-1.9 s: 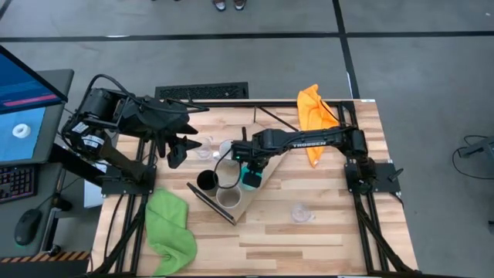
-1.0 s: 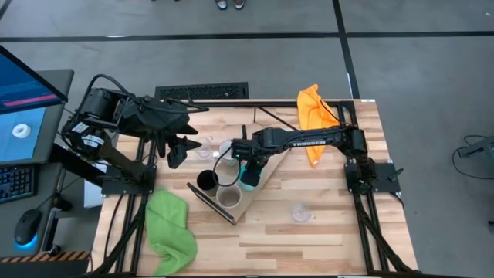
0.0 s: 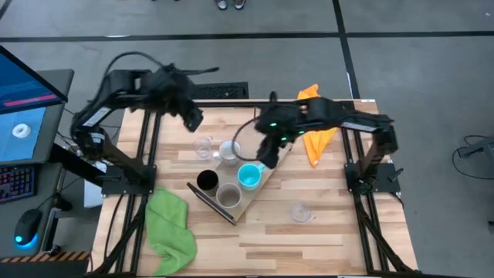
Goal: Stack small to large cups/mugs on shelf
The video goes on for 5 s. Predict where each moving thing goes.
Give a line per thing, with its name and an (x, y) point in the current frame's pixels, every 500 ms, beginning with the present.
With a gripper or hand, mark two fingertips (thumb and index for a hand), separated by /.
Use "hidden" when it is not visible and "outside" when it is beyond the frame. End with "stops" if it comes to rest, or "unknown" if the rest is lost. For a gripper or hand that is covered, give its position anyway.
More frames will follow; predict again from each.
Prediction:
clear plastic cup: (203, 148) (203, 148) (203, 148) (203, 148) (203, 148) (204, 145) (210, 125) (223, 117) (241, 125) (252, 133) (251, 136)
robot's left gripper: (194, 104)/(201, 111) (186, 123)/(192, 128) (192, 138)/(197, 143) (194, 135)/(200, 140) (196, 137)/(199, 141) (198, 141)/(198, 141) (200, 123)/(200, 123) (212, 105)/(212, 105) (238, 122)/(238, 122) (246, 128)/(246, 128) (244, 132)/(244, 132)
robot's right gripper: (257, 153)/(261, 145) (272, 154)/(275, 146) (275, 156)/(277, 148) (275, 156)/(278, 148) (275, 157)/(278, 149) (275, 159)/(278, 151) (275, 160)/(278, 152) (280, 161)/(283, 153) (282, 169)/(285, 161) (285, 178)/(288, 169) (286, 181)/(288, 172)

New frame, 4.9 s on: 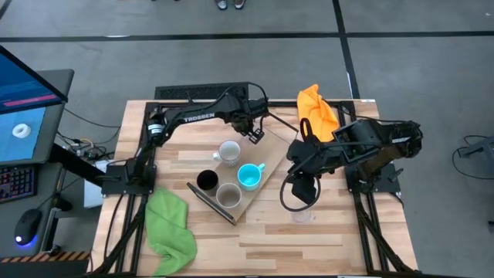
clear plastic cup: (301, 213) (301, 213) (301, 213) (301, 213) (301, 213) (301, 213) (301, 213) (301, 213) (299, 206) (291, 173) (281, 158)
robot's left gripper: (245, 130)/(245, 130) (244, 132)/(244, 132) (243, 131)/(244, 132) (243, 130)/(248, 133) (246, 125)/(252, 130) (241, 122)/(248, 128) (231, 126)/(238, 133) (212, 128)/(219, 136) (203, 127)/(210, 134) (193, 120)/(200, 126) (189, 118)/(195, 125)
robot's right gripper: (286, 181)/(288, 172) (286, 181)/(288, 172) (286, 181)/(288, 172) (286, 181)/(288, 172) (286, 181)/(288, 172) (295, 180)/(300, 171) (305, 207)/(310, 197) (304, 209)/(309, 200) (306, 204)/(307, 203) (295, 172)/(296, 172) (285, 142)/(286, 142)

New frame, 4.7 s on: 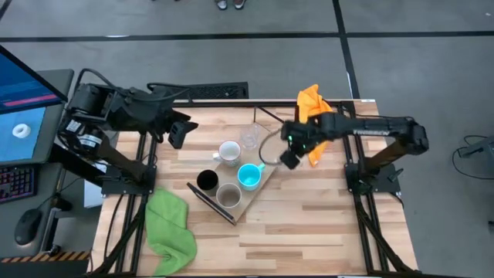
clear plastic cup: (287, 160) (278, 156) (268, 153) stops
robot's left gripper: (191, 119)/(198, 125) (188, 117)/(194, 124) (186, 117)/(192, 124) (186, 119)/(192, 125) (187, 119)/(192, 126) (187, 119)/(192, 126) (187, 121)/(193, 128) (186, 119)/(191, 126) (164, 108)/(166, 119) (159, 117)/(156, 130) (165, 148)/(160, 158)
robot's right gripper: (293, 153)/(293, 153) (279, 143)/(279, 143) (273, 144)/(273, 144) (272, 144)/(273, 143) (270, 143)/(272, 141) (269, 144)/(271, 142) (268, 145)/(271, 141) (265, 137)/(268, 133) (298, 109)/(299, 103) (344, 123)/(343, 117) (335, 142)/(334, 137)

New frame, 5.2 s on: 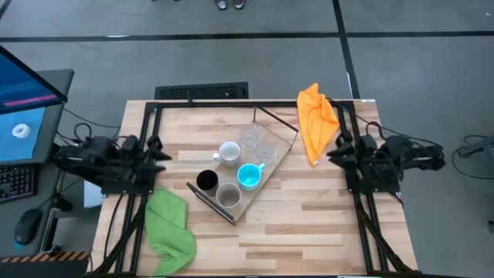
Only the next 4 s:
human hand: outside outside outside outside outside outside (1, 256)/(13, 237) (6, 245)/(18, 227) (13, 231)/(23, 214)
robot's left gripper: (170, 157)/(165, 166) (183, 176)/(176, 185) (189, 173)/(185, 182) (193, 167)/(191, 176) stops
robot's right gripper: (329, 158)/(327, 152) (319, 171)/(317, 165) (315, 173)/(313, 167) (312, 176)/(310, 170) stops

